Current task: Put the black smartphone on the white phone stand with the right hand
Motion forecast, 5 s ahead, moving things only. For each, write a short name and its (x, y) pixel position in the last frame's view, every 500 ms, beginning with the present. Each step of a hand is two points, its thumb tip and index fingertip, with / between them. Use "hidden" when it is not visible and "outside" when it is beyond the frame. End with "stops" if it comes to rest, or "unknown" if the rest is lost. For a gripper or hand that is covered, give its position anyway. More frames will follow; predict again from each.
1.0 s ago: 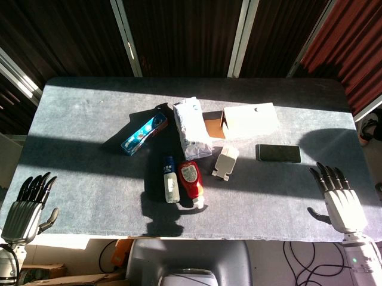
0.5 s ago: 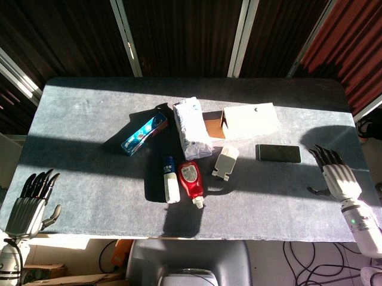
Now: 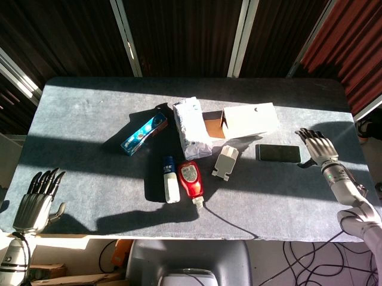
black smartphone: (279, 153) (279, 153) (279, 154) (278, 155) (277, 157) (273, 163) (274, 161) (276, 156) (269, 153) (253, 155) (240, 155)
left robot hand: (64, 203)/(65, 172) (64, 202)/(65, 172) (65, 203)/(65, 172) (65, 203)/(66, 172) (66, 204)/(67, 173) (66, 204)/(67, 173) (68, 207)/(70, 175) stops
right robot hand: (298, 164)/(295, 132) (289, 169)/(282, 143) (287, 168)/(281, 144) (286, 168)/(280, 144) (284, 171)/(280, 147) (282, 174)/(276, 152) (281, 173)/(276, 150) (281, 169)/(276, 146) (276, 164)/(269, 142) (259, 163)/(248, 149) (244, 162)/(228, 155)

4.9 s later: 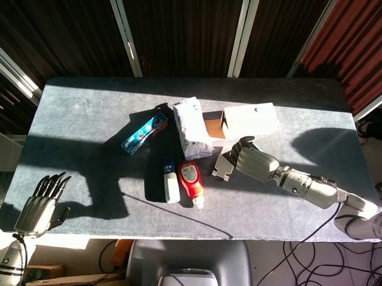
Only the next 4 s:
black smartphone: (242, 154) (232, 157) (229, 161) (228, 163) (227, 162) (230, 160) stops
right robot hand: (246, 161)/(230, 155) (235, 163)/(221, 155) (232, 165)/(217, 160) (231, 166)/(217, 162) (230, 164)/(217, 160) (232, 161)/(219, 156) (233, 161)/(220, 155) (235, 162)/(221, 156) (234, 164)/(213, 151)

